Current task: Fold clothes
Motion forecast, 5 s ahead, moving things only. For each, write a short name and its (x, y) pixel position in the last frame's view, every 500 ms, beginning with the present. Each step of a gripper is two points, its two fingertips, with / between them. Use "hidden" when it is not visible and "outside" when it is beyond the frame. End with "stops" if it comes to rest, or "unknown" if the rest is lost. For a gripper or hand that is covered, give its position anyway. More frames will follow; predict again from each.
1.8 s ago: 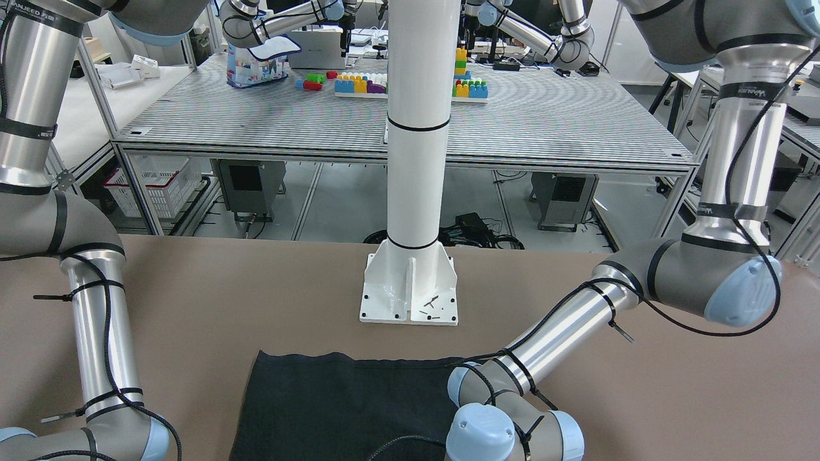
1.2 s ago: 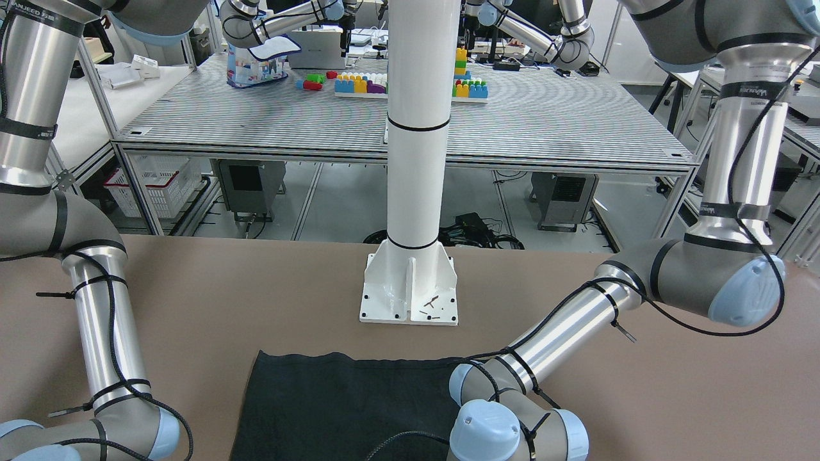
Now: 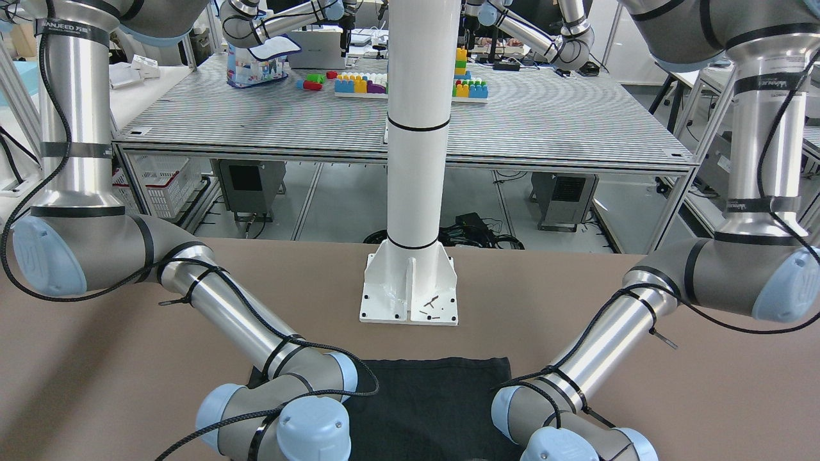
left gripper: outside outside outside outside outside (229, 382)/(274, 382) (237, 362)/(279, 362) stops
right gripper: outside outside outside outside outside (500, 376)/(541, 385) (493, 355)/(528, 362) (492, 359)/(520, 365) (495, 362)/(513, 366) (499, 363)/(508, 365) (501, 364)/(505, 365)

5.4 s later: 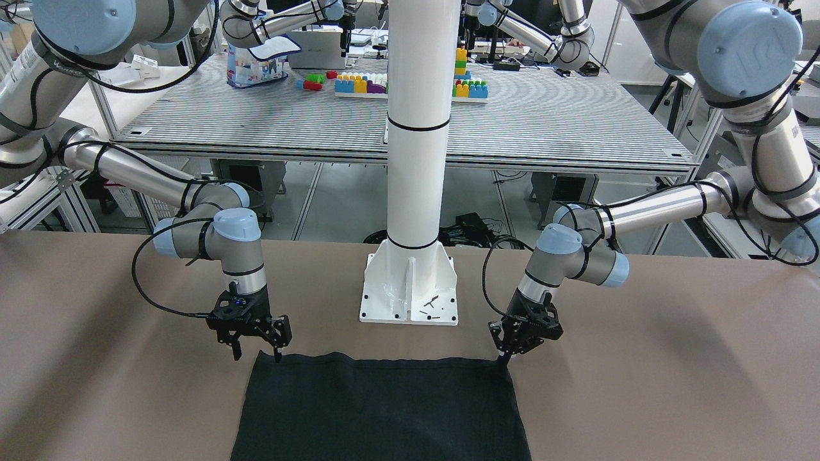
black T-shirt: (382, 410) (382, 410) (382, 410) (382, 410) (383, 408) (388, 395) (398, 369) (401, 369) (399, 390) (399, 400) (400, 406)
left gripper: (236, 360)/(278, 361) (250, 361)/(270, 359) (259, 360)/(265, 360) (265, 358)/(269, 358) (265, 365)/(269, 364) (270, 338)/(274, 337) (281, 273)/(285, 272) (278, 270)/(282, 269) (265, 316)/(269, 315) (257, 353)/(262, 352) (253, 386)/(258, 384)
right gripper: (501, 364)/(505, 365) (501, 363)/(504, 364) (500, 361)/(504, 363) (496, 357)/(500, 358) (501, 357)/(505, 358) (507, 328)/(511, 329) (513, 266)/(517, 267) (521, 269)/(525, 271) (533, 325)/(537, 326) outside outside

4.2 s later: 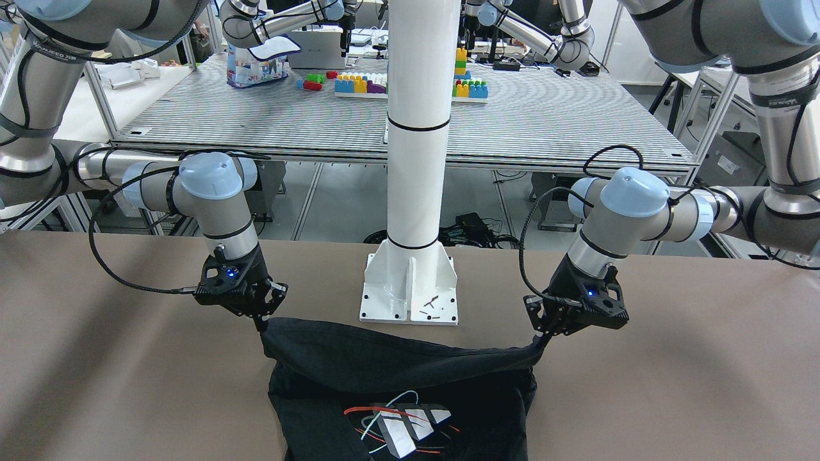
black T-shirt: (398, 397) (399, 402) (400, 408) (401, 413) stops
left gripper: (260, 332)/(264, 330) (256, 364)/(260, 363) (252, 397)/(256, 396) (248, 430)/(253, 428) (232, 441)/(252, 440) (214, 450)/(252, 450) (197, 459)/(251, 459) stops
right gripper: (537, 344)/(541, 346) outside outside outside outside outside (530, 434)/(586, 446) (525, 411)/(573, 424) (528, 406)/(563, 417) (533, 406)/(554, 412) (538, 406)/(545, 408)

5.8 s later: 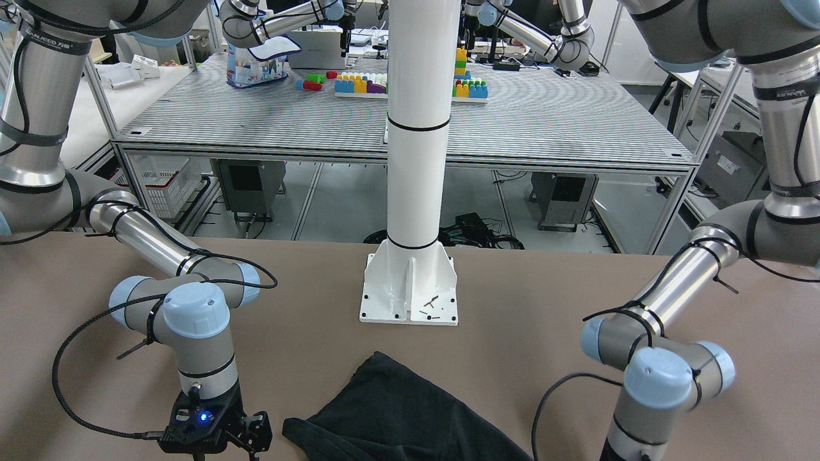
black T-shirt: (398, 421) (406, 422) (410, 426) (414, 431) (416, 434) (416, 434) (416, 434) (415, 433) (411, 428) (408, 425) (405, 423)
left gripper: (200, 460)/(256, 460) (200, 460)/(256, 460) (222, 454)/(274, 460) (250, 445)/(296, 458) (274, 438)/(314, 454) (291, 437)/(320, 449) (307, 441)/(318, 445) (316, 437)/(320, 437) (323, 418)/(328, 418) (324, 406)/(333, 406) (317, 402)/(337, 404)

